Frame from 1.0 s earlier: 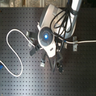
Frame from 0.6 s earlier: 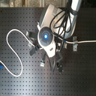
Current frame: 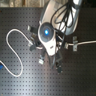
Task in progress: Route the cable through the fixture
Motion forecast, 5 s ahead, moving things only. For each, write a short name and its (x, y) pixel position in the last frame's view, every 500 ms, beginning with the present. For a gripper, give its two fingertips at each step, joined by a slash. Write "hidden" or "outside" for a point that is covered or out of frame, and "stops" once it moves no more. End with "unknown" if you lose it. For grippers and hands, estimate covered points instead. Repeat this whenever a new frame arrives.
white cable: (38, 48) (38, 47) (38, 47) (38, 47) (38, 47) (38, 46) (38, 46) (38, 46) stops
robot's right gripper: (48, 40)/(48, 39) (49, 39)/(49, 38) (49, 39)/(49, 38) (49, 39)/(49, 38) (49, 39)/(49, 38) (50, 39)/(51, 38) (52, 38)/(52, 38) (51, 35)/(52, 34) (54, 35)/(55, 35) (55, 36)/(56, 36) (54, 36)/(55, 36)

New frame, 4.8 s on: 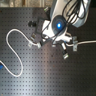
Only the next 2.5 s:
robot's right gripper: (55, 36)/(56, 36) (48, 35)/(49, 36) (48, 35)/(48, 35) (48, 34)/(48, 34) (48, 36)/(49, 36) (49, 36)/(49, 36)

